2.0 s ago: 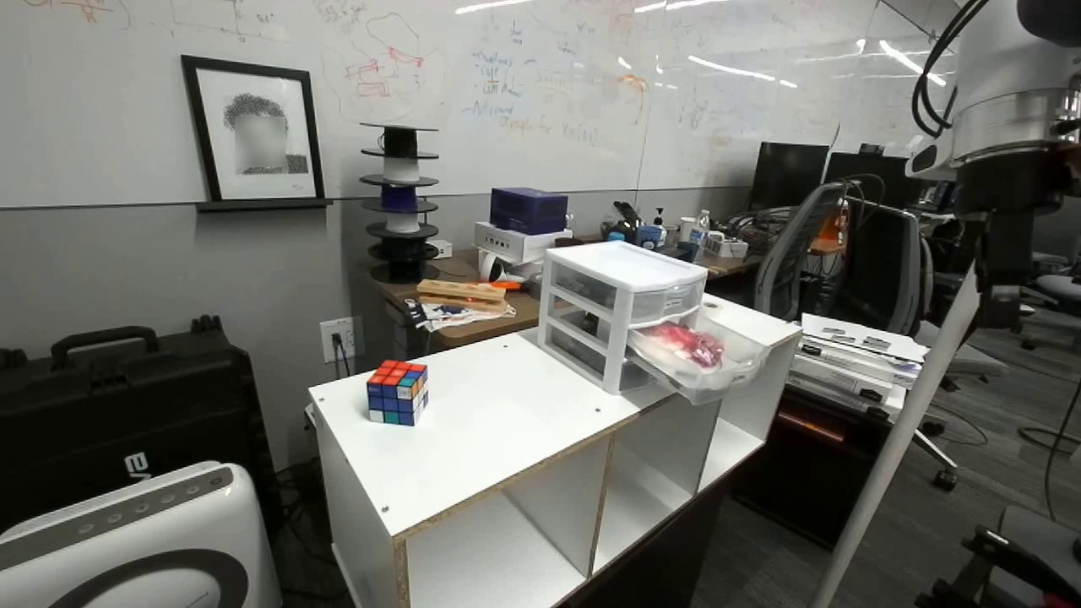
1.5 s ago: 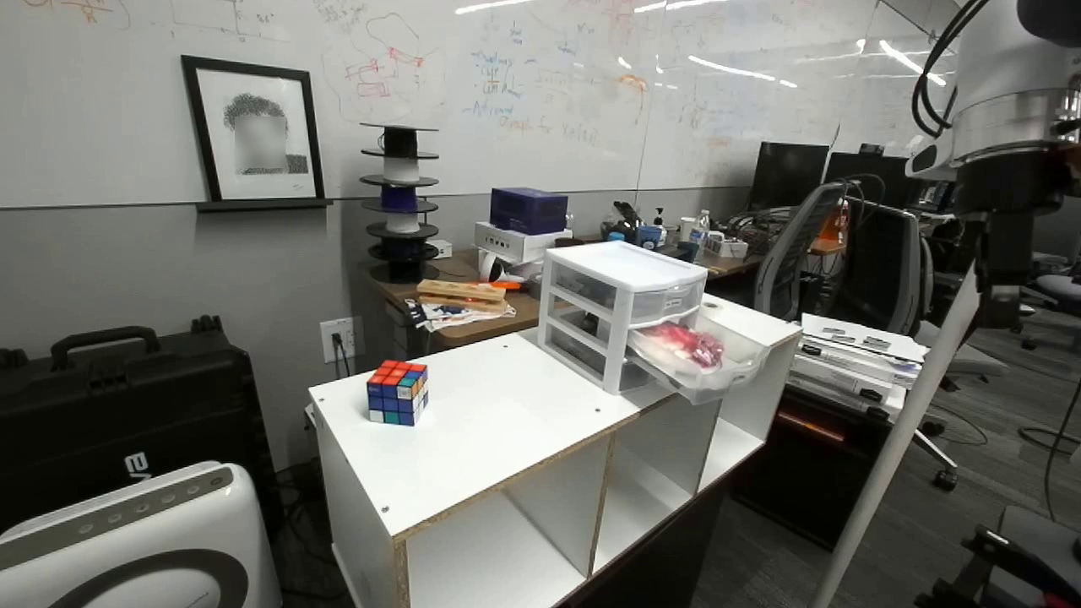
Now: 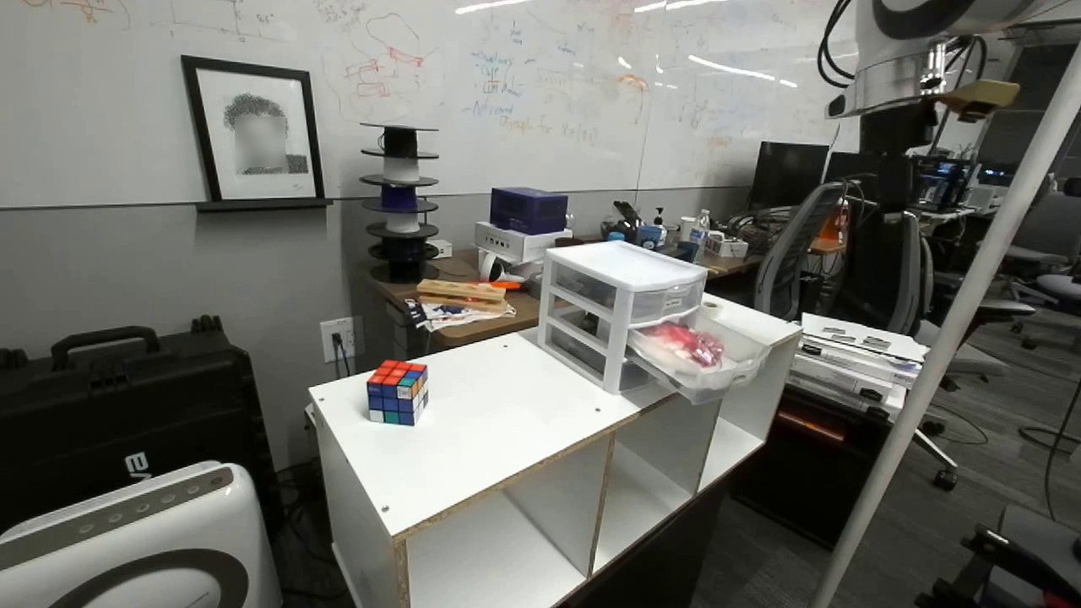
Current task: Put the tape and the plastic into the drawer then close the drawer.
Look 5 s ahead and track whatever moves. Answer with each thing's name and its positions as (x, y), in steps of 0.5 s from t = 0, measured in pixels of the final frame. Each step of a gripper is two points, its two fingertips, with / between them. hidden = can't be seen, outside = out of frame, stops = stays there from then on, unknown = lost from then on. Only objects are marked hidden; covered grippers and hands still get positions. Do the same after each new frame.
white tape roll: (704, 311) (704, 311) (704, 311) (704, 311) (704, 311) (704, 311) (706, 310) (709, 308) (712, 306) (718, 299) (725, 290)
gripper: (893, 233)/(895, 242) (817, 253)/(815, 268) (744, 272)/(738, 289) (717, 284)/(714, 302) (715, 294)/(716, 310) (704, 307)/(705, 322) (714, 307)/(715, 321) (708, 308)/(709, 318) (715, 310)/(716, 319) (730, 288)/(726, 296) (745, 281)/(741, 289)

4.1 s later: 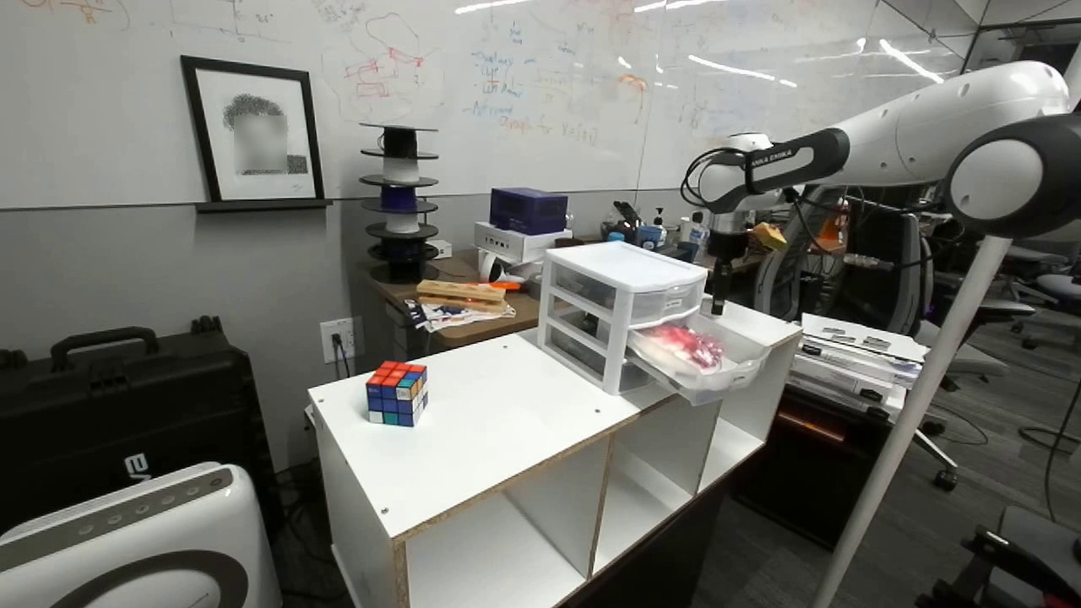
white tape roll: (713, 306) (720, 296) (727, 287) (734, 279) (747, 281) (753, 285) (763, 301) (749, 314) (704, 332) (702, 354) (704, 358)
gripper: (718, 306)/(719, 315) (735, 284)/(732, 292) (743, 279)/(739, 289) (740, 276)/(736, 288) (758, 276)/(754, 289) (759, 281)/(755, 294) (774, 299)/(772, 314) (754, 309)/(754, 328) (708, 326)/(705, 345) (699, 359)/(697, 378) (710, 352)/(706, 374)

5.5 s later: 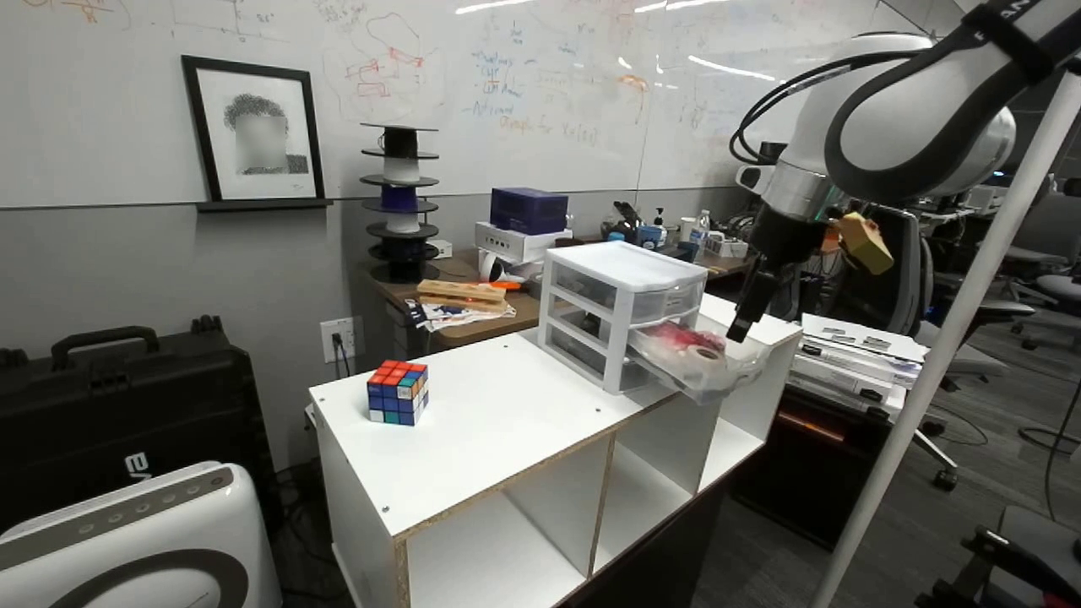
clear plastic bag: (706, 328) (706, 328) (706, 328) (706, 328) (706, 328) (706, 328) (706, 328) (737, 331) (788, 337) (839, 343) (818, 299)
gripper: (740, 314)/(734, 340) (812, 306)/(800, 323) (830, 300)/(825, 319) (753, 316)/(761, 341) (712, 324)/(727, 352) (701, 325)/(713, 346) (698, 340)/(701, 345) (712, 347)/(714, 351) (809, 374)/(812, 378) (886, 371)/(888, 375) (838, 297)/(839, 301)

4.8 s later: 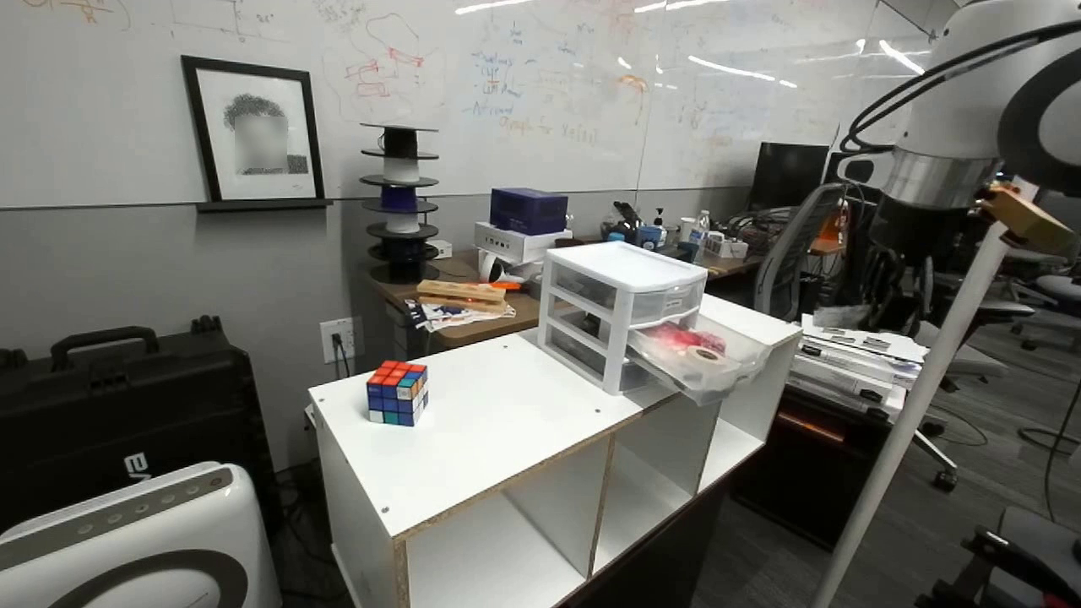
clear plastic bag: (843, 317) (782, 277) (733, 307) (725, 314) (718, 321) (713, 326) (714, 326) (716, 331) (717, 339) stops
gripper: (864, 330)/(865, 334) (804, 287)/(804, 291) (754, 320)/(754, 323) (726, 330)/(726, 332) (725, 335)/(725, 338) (730, 339)/(729, 341) (727, 337)/(726, 340) (728, 337)/(726, 340) (734, 351)/(733, 353) (724, 351)/(721, 356) (715, 335)/(704, 360)

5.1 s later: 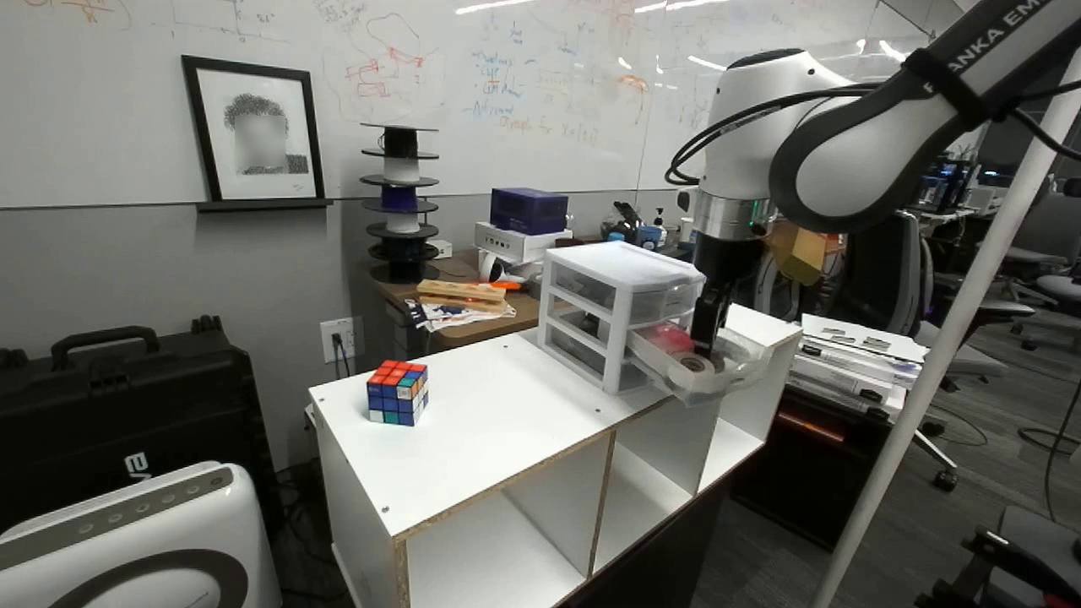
white tape roll: (692, 367) (696, 367) (700, 367) (701, 367) (701, 367) (697, 362) (693, 355) (678, 346) (656, 337) (635, 329) (635, 329)
clear plastic bag: (711, 345) (713, 345) (714, 345) (714, 345) (714, 345) (711, 342) (706, 337) (693, 332) (676, 328) hidden hidden
translucent plastic drawer: (687, 358) (687, 358) (687, 358) (687, 358) (686, 358) (681, 354) (676, 349) (662, 341) (642, 331) (622, 323) (622, 323)
gripper: (715, 327)/(701, 357) (729, 310)/(715, 346) (760, 308)/(745, 347) (784, 346)/(772, 382) (773, 399)/(768, 411) (749, 406)/(748, 409) (736, 381)/(735, 384) (739, 373)/(738, 376) (704, 353)/(702, 355) (680, 339)/(678, 341) (691, 372)/(689, 374)

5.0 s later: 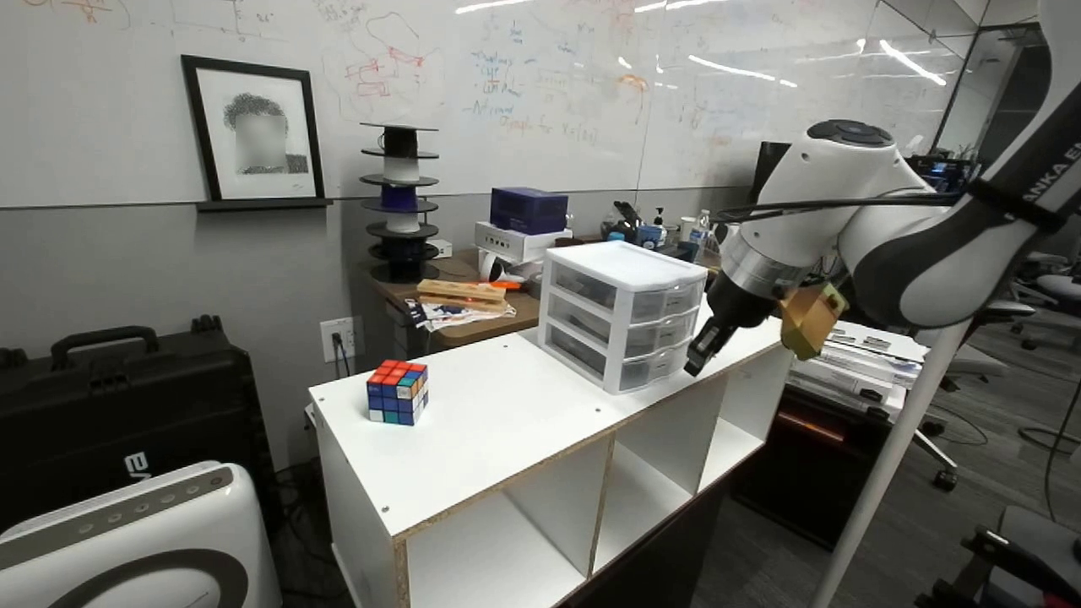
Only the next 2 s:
gripper: (691, 372)/(689, 374) (775, 446)/(773, 449) (838, 419)/(837, 421) (944, 300)/(944, 302) (1024, 172)/(1032, 176)

